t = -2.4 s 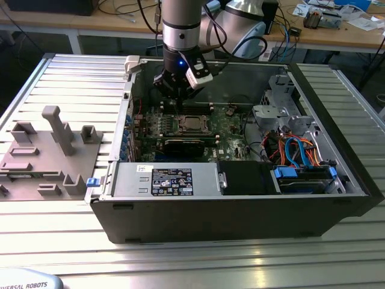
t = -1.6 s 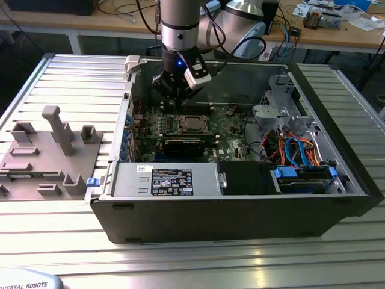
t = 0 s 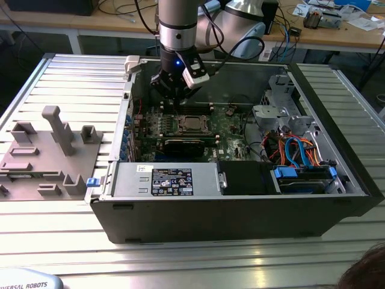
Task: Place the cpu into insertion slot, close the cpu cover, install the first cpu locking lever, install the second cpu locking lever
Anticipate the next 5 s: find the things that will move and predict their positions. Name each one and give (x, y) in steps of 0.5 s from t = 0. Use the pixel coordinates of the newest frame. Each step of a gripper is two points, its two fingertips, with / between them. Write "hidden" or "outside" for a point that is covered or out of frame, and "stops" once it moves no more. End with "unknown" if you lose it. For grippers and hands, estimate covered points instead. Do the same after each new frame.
gripper: (177, 110)/(177, 110) (177, 110)/(176, 110) (176, 110)/(176, 110) (176, 110)/(176, 110) (176, 110)/(175, 110) (175, 110)/(175, 110) (175, 110)/(175, 110) (174, 110)/(174, 110) (173, 109)/(173, 109) (171, 109)/(170, 109) (169, 108)/(169, 108)

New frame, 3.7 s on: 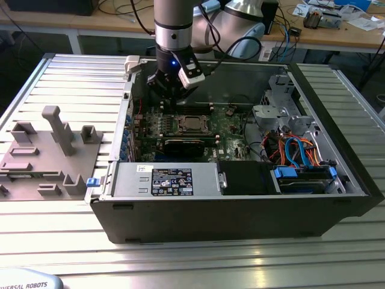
gripper: (174, 110)/(173, 110) (172, 109)/(172, 109) (169, 108)/(169, 108) (169, 107)/(168, 107) (168, 107)/(168, 107) (167, 105)/(167, 105) (166, 105)/(166, 105) (165, 104)/(165, 104) (167, 103)/(167, 103) (170, 103)/(170, 103) (173, 103)/(173, 103)

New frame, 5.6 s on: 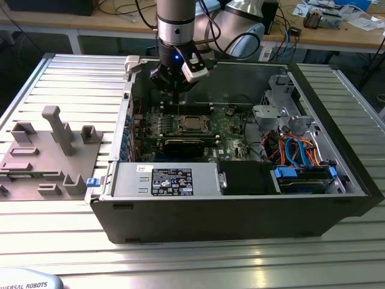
metal cpu locking lever: (179, 110) (182, 110) (185, 110) (188, 111) stops

